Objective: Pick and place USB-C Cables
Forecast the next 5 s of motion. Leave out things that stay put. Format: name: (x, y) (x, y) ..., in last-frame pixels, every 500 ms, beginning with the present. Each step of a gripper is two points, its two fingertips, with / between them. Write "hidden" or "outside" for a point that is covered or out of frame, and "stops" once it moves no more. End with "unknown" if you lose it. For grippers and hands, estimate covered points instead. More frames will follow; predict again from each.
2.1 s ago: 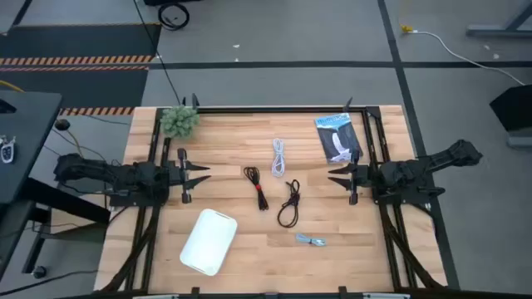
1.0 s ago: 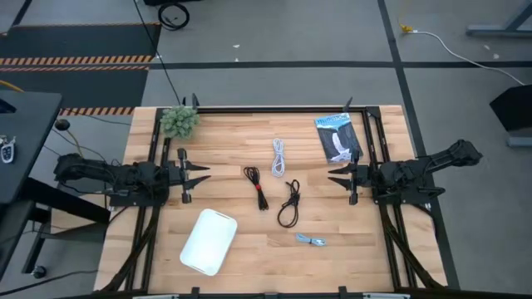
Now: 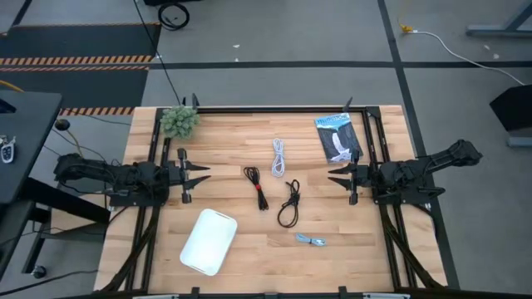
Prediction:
black cable with red tie: (256, 188) (256, 188) (256, 188) (256, 188) (256, 188) (256, 188) (256, 187) (257, 190) (259, 197) (255, 213) (233, 231)
left gripper: (211, 169)/(211, 175) (215, 173)/(215, 179) (219, 177)/(219, 184) (230, 179)/(231, 187) (246, 179)/(244, 187) (260, 181)/(251, 186) (263, 185)/(251, 188) (263, 189)/(255, 192) (262, 195)/(259, 200) (257, 210)/(258, 215) (228, 229)/(232, 233)

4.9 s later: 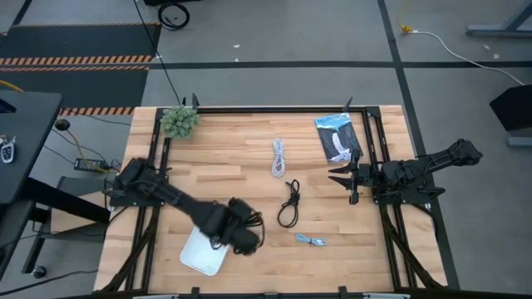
black cable with red tie: (233, 231) hidden (212, 244) stops
looped black cable: (289, 203) (289, 203) (289, 203) (289, 203) (289, 203) (289, 203) (289, 203) (254, 223) (209, 248) (202, 252) (203, 253)
left gripper: (232, 227)/(235, 231) (215, 237)/(219, 242) (212, 233)/(219, 241) (243, 215)/(241, 225) (282, 201)/(271, 208) (294, 200)/(283, 202) (295, 200)/(288, 201) (256, 219)/(255, 221) (208, 243)/(213, 245) (202, 246)/(207, 248) (204, 248)/(209, 250)

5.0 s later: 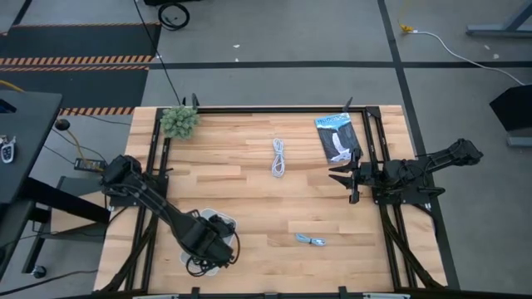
looped black cable: (203, 253) (203, 253) (205, 252) (206, 242) stops
left gripper: (204, 248)/(209, 250) (204, 248)/(209, 250) (205, 245)/(210, 248) (205, 236)/(210, 238) (201, 237)/(212, 241) (214, 225)/(224, 234) (248, 207)/(254, 217) (269, 187)/(276, 195) (273, 163)/(283, 164) (274, 166)/(282, 167) (275, 169)/(280, 170)

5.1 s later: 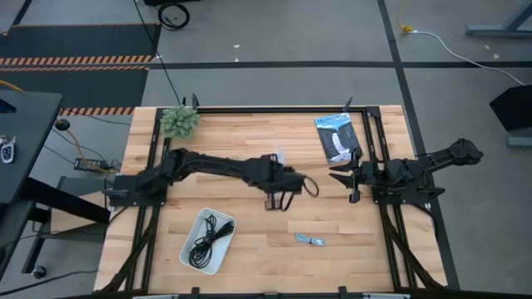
coiled white cable: (278, 169) (251, 217) (223, 240) (209, 238) (205, 233) stops
left gripper: (275, 169)/(280, 170) (249, 217)/(254, 219) (220, 241)/(225, 243) (204, 239)/(213, 242) (211, 234)/(219, 241) (229, 235)/(232, 246) (273, 228)/(272, 240) (299, 229)/(298, 240) (308, 234)/(304, 244) (308, 237)/(307, 242) (310, 234)/(309, 239)

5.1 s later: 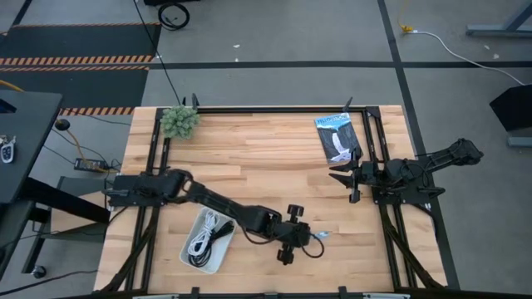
small light blue cable: (313, 235) (291, 224) (258, 240) hidden hidden hidden hidden hidden (222, 250) stops
left gripper: (310, 233)/(309, 238) (287, 223)/(287, 228) (254, 240)/(256, 244) (214, 236)/(217, 239) (209, 236)/(213, 239) (213, 239)/(219, 243) (217, 242)/(224, 246) (229, 228)/(235, 235) (240, 213)/(246, 224) (287, 205)/(284, 219) (288, 208)/(281, 221)

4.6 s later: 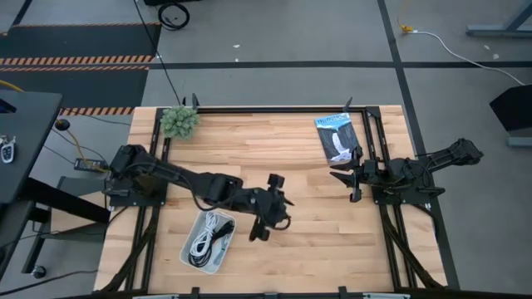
left gripper: (295, 205)/(290, 219) (286, 208)/(279, 222) (276, 212)/(267, 224) (254, 220)/(243, 233) (212, 232)/(200, 244) (181, 235)/(171, 244) (166, 238)/(153, 244) (167, 243)/(154, 248) (167, 247)/(156, 252) stops

